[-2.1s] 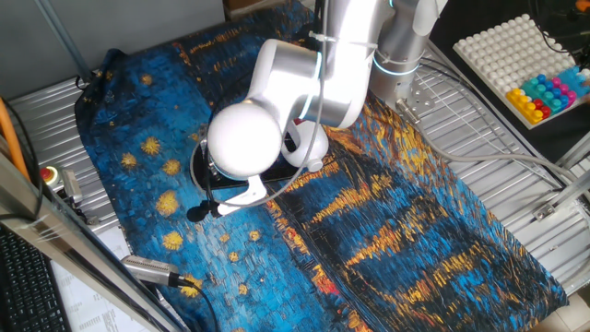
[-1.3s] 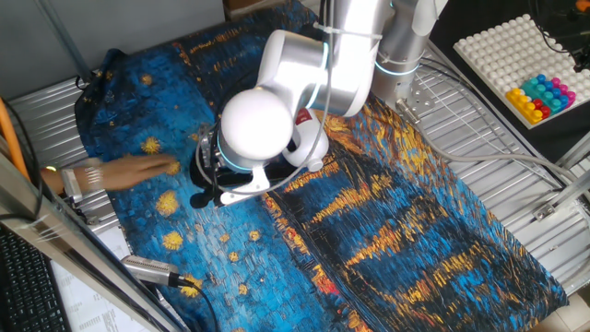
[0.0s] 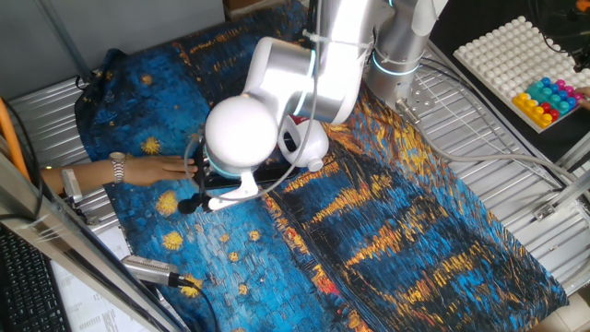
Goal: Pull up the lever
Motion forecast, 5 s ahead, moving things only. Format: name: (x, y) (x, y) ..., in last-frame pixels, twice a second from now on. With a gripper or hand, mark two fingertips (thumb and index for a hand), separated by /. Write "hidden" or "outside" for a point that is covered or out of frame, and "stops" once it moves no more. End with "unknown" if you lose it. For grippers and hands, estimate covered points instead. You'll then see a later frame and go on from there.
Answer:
metal lever with red handle: hidden hidden hidden (217, 122) (217, 114) (216, 111) stops
white jug with red label: (296, 123) (296, 123) (296, 123) (296, 123) (296, 123) (296, 123) (296, 123) (296, 123) (296, 123) (296, 123) (284, 126)
hand on the right: (581, 103)/(576, 90) (578, 108)/(575, 89) (577, 108)/(573, 94) (580, 99)/(577, 86) (583, 92)/(579, 78) outside outside outside (367, 245)/(380, 248) (312, 155)/(316, 185) (282, 140)/(291, 171)
gripper: (234, 166)/(226, 169) (234, 160)/(226, 163) (232, 151)/(224, 154) (234, 134)/(227, 137) (239, 121)/(231, 124) (237, 123)/(230, 126) (237, 124)/(230, 127) (237, 125)/(229, 127) (237, 126)/(229, 127) (232, 127)/(224, 129) (227, 119)/(220, 121)

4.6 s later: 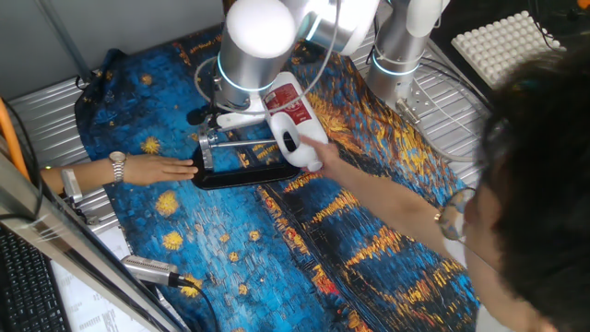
white jug with red label: (296, 123) (281, 126) (269, 129) stops
blue toy block: hidden hidden hidden hidden hidden (547, 87) (548, 87) (553, 77) (572, 82) hidden hidden
hand on the right: (301, 137)/(303, 172) (277, 141)/(287, 171) (258, 144)/(275, 170) (263, 144)/(276, 173) (306, 138)/(310, 166) (483, 115)/(479, 116) (550, 107)/(543, 96) (556, 103)/(553, 89) outside outside outside
gripper: (231, 126)/(223, 128) (226, 119)/(219, 121) (226, 105)/(218, 107) (228, 95)/(220, 97) (229, 92)/(222, 94) (220, 101)/(212, 102) (222, 96)/(214, 98) (219, 97)/(211, 98) (222, 92)/(214, 93) stops

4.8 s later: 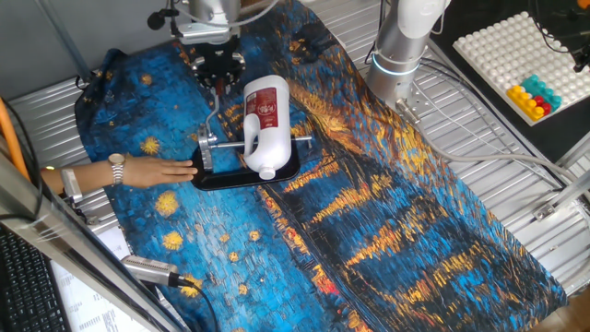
teal toy block: (541, 92) (543, 92) (543, 92) (555, 89) (572, 84) hidden hidden hidden hidden hidden hidden
red toy block: (542, 105) (546, 105) (546, 105) (546, 105) (548, 105) (548, 105) (548, 105) (548, 105) (546, 101) (572, 95) (585, 110)
hand on the left: (169, 160)/(193, 163) (169, 160)/(193, 163) (169, 160)/(193, 163) (169, 160)/(193, 163) (169, 160)/(193, 163) (160, 160)/(183, 164) (139, 160)/(160, 165) (104, 163)/(123, 169) outside outside outside
hand on the right: outside outside (551, 113)/(547, 102) (563, 110)/(562, 98) (580, 105)/(584, 91) outside outside (549, 123)/(542, 107) (544, 125)/(546, 102) (564, 115)/(571, 100) outside
gripper: (224, 92)/(216, 93) (223, 92)/(215, 93) (222, 89)/(214, 89) (224, 78)/(216, 79) (227, 76)/(219, 77) (221, 80)/(213, 81) (222, 80)/(214, 81) (221, 83)/(213, 82) (219, 85)/(213, 83) (216, 92)/(216, 92) (217, 100)/(217, 100)

